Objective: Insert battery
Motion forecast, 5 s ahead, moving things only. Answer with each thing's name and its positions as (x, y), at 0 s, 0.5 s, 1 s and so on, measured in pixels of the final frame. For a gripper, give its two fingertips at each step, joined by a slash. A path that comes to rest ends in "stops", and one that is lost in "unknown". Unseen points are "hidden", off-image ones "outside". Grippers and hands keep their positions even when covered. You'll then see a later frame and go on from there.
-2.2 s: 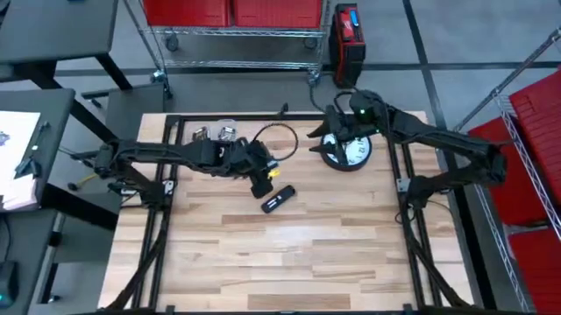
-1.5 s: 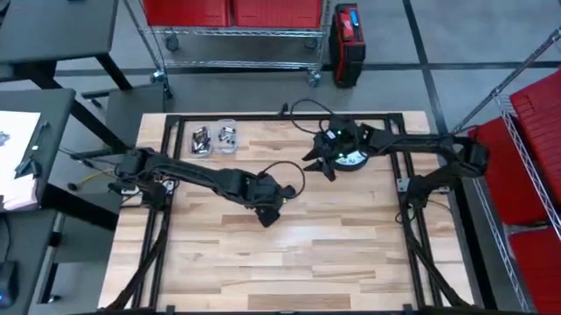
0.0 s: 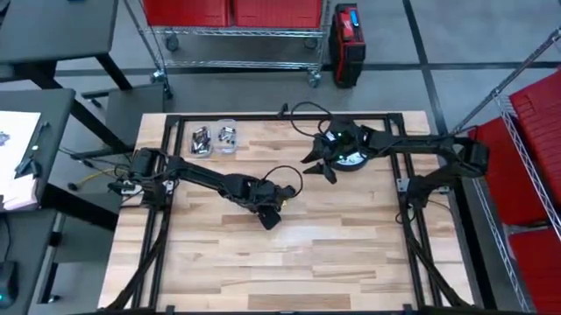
left gripper: (281, 198)/(282, 195) (281, 197)/(282, 195) (281, 197)/(282, 194) (281, 197)/(282, 194) (280, 197)/(281, 194) (281, 196)/(282, 193) (282, 194)/(283, 192) (282, 193)/(283, 191) (277, 194)/(278, 191) (261, 202)/(262, 198) (263, 210)/(263, 207)
right gripper: (302, 172)/(300, 162) (302, 173)/(300, 163) (303, 175)/(300, 164) (303, 175)/(301, 164) (303, 175)/(301, 164) (303, 175)/(301, 165) (303, 175)/(301, 165) (303, 175)/(301, 166) (302, 178)/(300, 168) (296, 185)/(295, 177) (292, 186)/(292, 182)

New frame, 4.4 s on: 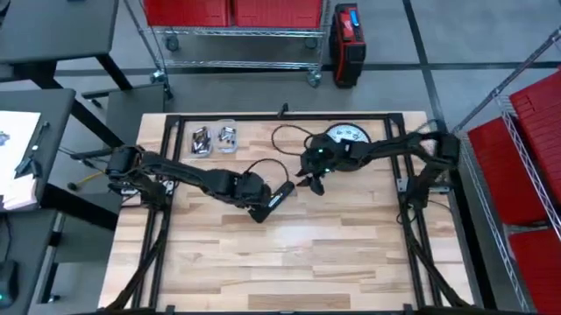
black remote control: (280, 196) (279, 197) (278, 198) (278, 198) (278, 198) (278, 198) (278, 198) (278, 198) (278, 198) (281, 194) (289, 181)
left gripper: (261, 199)/(262, 196) (262, 210)/(263, 207) (265, 209)/(265, 205) (264, 205)/(264, 201) (262, 199)/(262, 195) (265, 191)/(261, 182) (273, 194)/(265, 182) (280, 202)/(269, 189) (279, 203)/(272, 193) (282, 200)/(276, 190) (287, 188)/(281, 179)
right gripper: (296, 185)/(295, 176) (293, 186)/(292, 182) (291, 187)/(290, 184) (291, 184)/(290, 181) (293, 177)/(292, 175) (298, 168)/(297, 165) (302, 166)/(301, 162) (304, 168)/(303, 164) (306, 169)/(305, 165) (306, 166)/(305, 163) (310, 150)/(309, 146)

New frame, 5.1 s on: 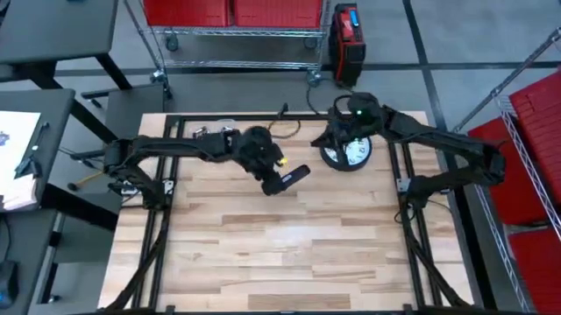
black remote control: (291, 179) (282, 176) (283, 187) (287, 201) (290, 214) (298, 226) (301, 230) (301, 230) (300, 231) (291, 217) (284, 204)
left gripper: (288, 186)/(282, 177) (275, 184)/(271, 177) (272, 184)/(270, 177) (271, 185)/(270, 178) (270, 186)/(271, 179) (263, 186)/(262, 180) (246, 188)/(244, 179) (224, 187)/(223, 174) (216, 184)/(216, 172) (220, 181)/(222, 168) (237, 183)/(241, 170)
right gripper: (311, 146)/(310, 143) (305, 161)/(301, 151) (300, 165)/(297, 156) (296, 167)/(294, 160) (292, 168)/(291, 164) (305, 182)/(305, 175) (307, 212)/(306, 204) (303, 233)/(303, 222) (302, 236)/(303, 225) (293, 224)/(296, 214) (286, 211)/(289, 201)

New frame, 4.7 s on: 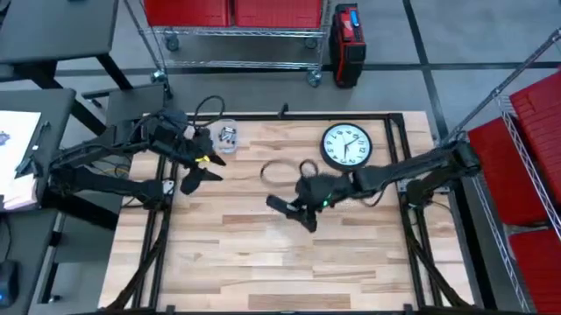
black remote control: (286, 208) (283, 201) (280, 194) (282, 191) (283, 168) (289, 148) (291, 145) (288, 146) stops
left gripper: (223, 179)/(226, 165) (246, 186)/(250, 173) (269, 193)/(275, 180) (278, 194)/(282, 186) (283, 171)/(284, 166) (289, 151)/(290, 145) (290, 148)/(291, 142) (288, 149)/(288, 143) (287, 148)/(288, 142) (286, 148)/(287, 141) (280, 147)/(280, 139)
right gripper: (288, 215)/(291, 206) (284, 208)/(288, 198) (281, 201)/(285, 191) (282, 198)/(286, 188) (300, 162)/(303, 148) (319, 129)/(324, 111) (325, 122)/(332, 105) (326, 121)/(335, 106) (327, 125)/(336, 109) (328, 129)/(337, 113) (329, 130)/(339, 116)

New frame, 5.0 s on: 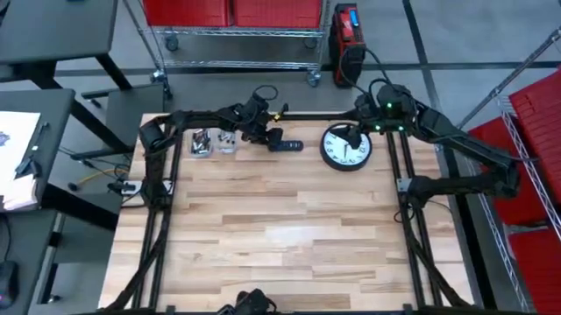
left gripper: (280, 147)/(280, 139) (273, 131)/(273, 123) (259, 143)/(259, 138) (246, 150)/(246, 146) (245, 164)/(245, 161) (245, 172)/(245, 169) (239, 174)/(239, 172) (232, 176)/(232, 173) (224, 177)/(224, 175) stops
right gripper: (329, 130)/(339, 116) (330, 137)/(340, 123) (338, 147)/(342, 140) (356, 160)/(357, 157) (358, 167)/(359, 164) (351, 173)/(352, 170) (349, 175)/(350, 172) stops

